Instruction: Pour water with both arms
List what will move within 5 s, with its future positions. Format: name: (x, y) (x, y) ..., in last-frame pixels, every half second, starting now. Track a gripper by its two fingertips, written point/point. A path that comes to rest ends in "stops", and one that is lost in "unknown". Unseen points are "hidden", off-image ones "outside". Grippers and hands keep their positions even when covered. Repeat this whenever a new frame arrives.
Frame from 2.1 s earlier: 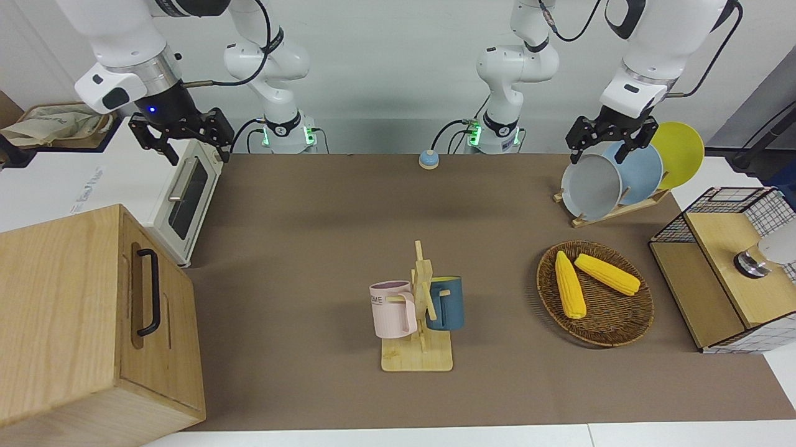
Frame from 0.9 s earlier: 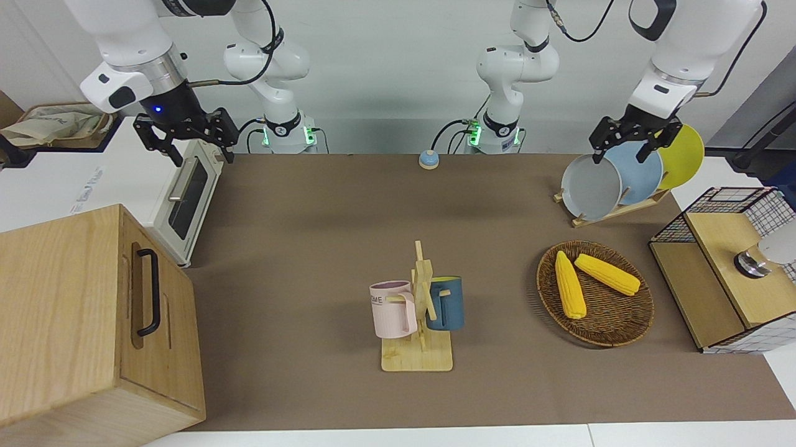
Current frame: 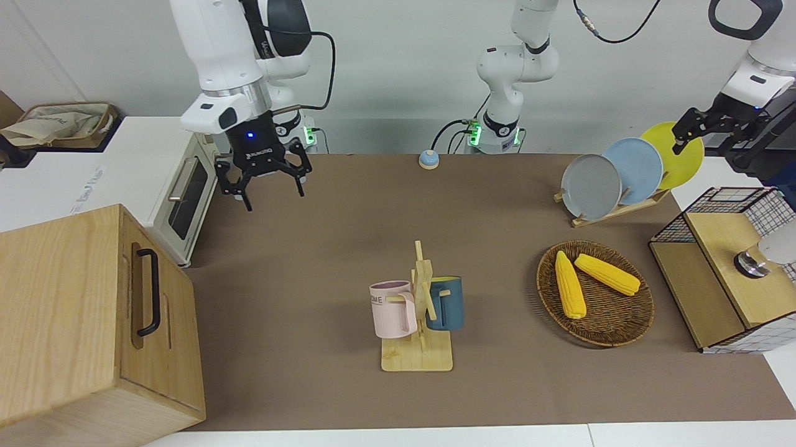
left gripper: (250, 210)/(302, 195) (294, 231)/(337, 210) (320, 247)/(357, 224) (333, 267)/(364, 241) (340, 287)/(372, 260) (351, 298)/(380, 270) (362, 302)/(382, 279) (373, 307)/(384, 288) stops
right gripper: (677, 153)/(724, 154) (710, 166)/(759, 168) (734, 184)/(781, 185) (746, 212)/(790, 208) (753, 226)/(794, 219) (757, 239)/(795, 228) (761, 245)/(794, 232) (764, 252)/(794, 235) stops

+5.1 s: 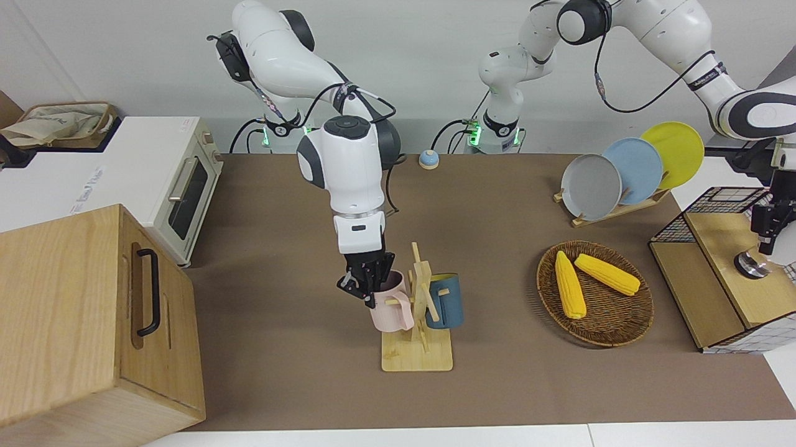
pink mug: (391, 302) (388, 303) (379, 304) (371, 305) (341, 303) (308, 277) (293, 228) (334, 194) (396, 183) (433, 184) (461, 191)
white bottle with metallic base: (777, 247) (782, 247) (785, 232) (785, 219) (781, 199) (753, 180) (701, 168) (660, 159) (623, 154) (595, 153) (574, 153)
left gripper: (371, 307)/(381, 286) (367, 308)/(377, 286) (359, 308)/(368, 286) (351, 309)/(359, 287) (320, 308)/(329, 285) (285, 282)/(296, 260) (269, 230)/(284, 210) (310, 194)/(326, 180) (375, 180)/(391, 169) (414, 179)/(430, 171) (445, 186)/(459, 180)
right gripper: (765, 253)/(794, 236) (773, 249)/(795, 234) (780, 233)/(795, 219) (783, 219)/(795, 206) (777, 201)/(794, 188) (740, 187)/(767, 171) (672, 182)/(710, 164) (634, 173)/(670, 158) (600, 167)/(636, 154) (573, 163)/(609, 153) (554, 162)/(590, 153)

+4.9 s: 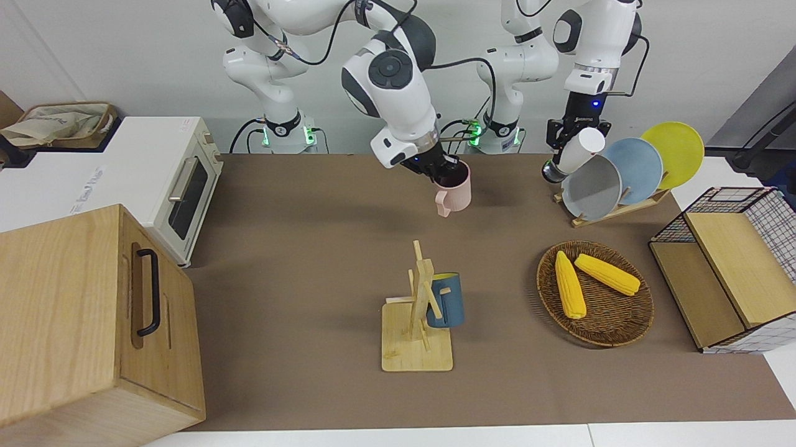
pink mug: (453, 186) (483, 203) (490, 215) (494, 220) stops
white bottle with metallic base: (576, 153) (570, 154) (570, 154) (570, 154) (569, 155) (551, 155) (538, 156) (527, 156) (523, 161) (519, 165) (516, 169)
left gripper: (435, 181)/(450, 175) (468, 197)/(483, 192) (475, 209)/(490, 205) (479, 212)/(494, 210) (467, 208)/(501, 211) (406, 206)/(446, 206) (302, 200)/(349, 196) (190, 192)/(243, 185) (182, 187)/(236, 180) (181, 182)/(235, 176) (180, 178)/(235, 173)
right gripper: (556, 161)/(592, 153) (550, 163)/(586, 154) (550, 163)/(586, 154) (550, 163)/(586, 154) (549, 163)/(585, 154) (531, 163)/(568, 155) (519, 161)/(556, 155) (509, 159)/(545, 155) (506, 162)/(542, 159) (503, 165)/(539, 163) (500, 168)/(536, 167)

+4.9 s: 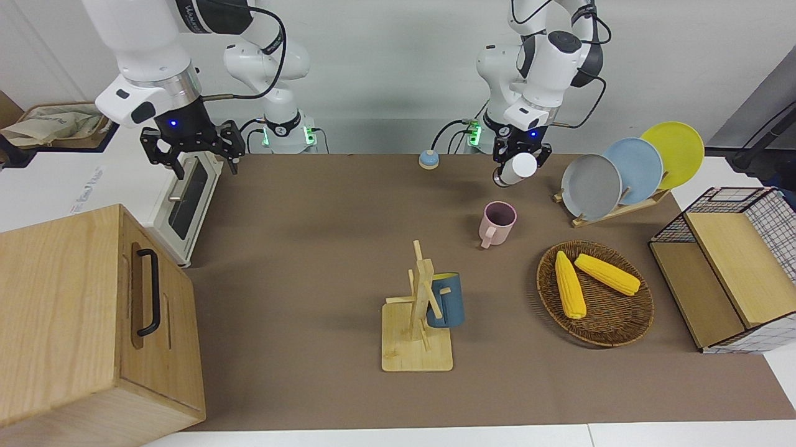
white bottle with metallic base: (516, 169) (514, 172) (513, 178) stops

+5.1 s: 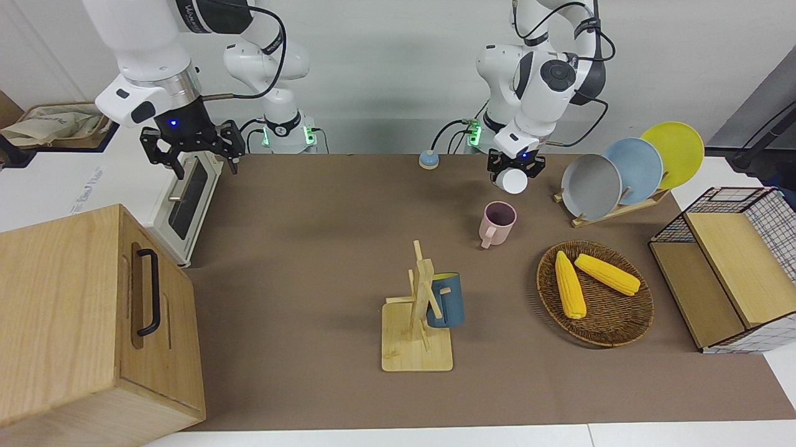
white bottle with metallic base: (511, 180) (515, 178) (534, 180) (564, 179) (617, 183) (703, 184) (739, 194) (771, 204) (779, 217) (776, 227) (773, 231)
right gripper: (494, 176)/(532, 176) (497, 176)/(535, 174) (515, 183)/(553, 178) (543, 189)/(583, 178) (593, 195)/(634, 180) (675, 201)/(718, 182) (718, 205)/(756, 187) (757, 208)/(791, 192) (766, 220)/(795, 205) (761, 234)/(793, 218) (757, 239)/(792, 222)

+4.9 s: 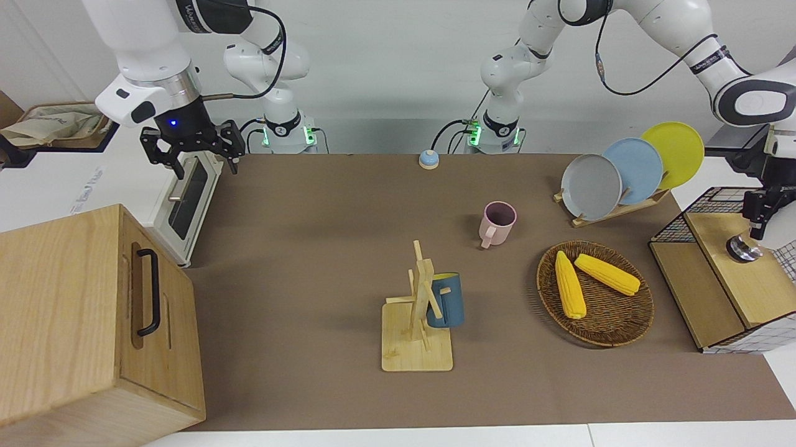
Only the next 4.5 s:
right gripper: (757, 238)/(792, 222) (756, 240)/(792, 223) (757, 237)/(794, 220) (751, 224)/(792, 212) (740, 203)/(788, 202) (728, 178)/(779, 183) (696, 170)/(748, 174) (657, 172)/(699, 174) (623, 172)/(665, 173) (597, 175)/(641, 175)

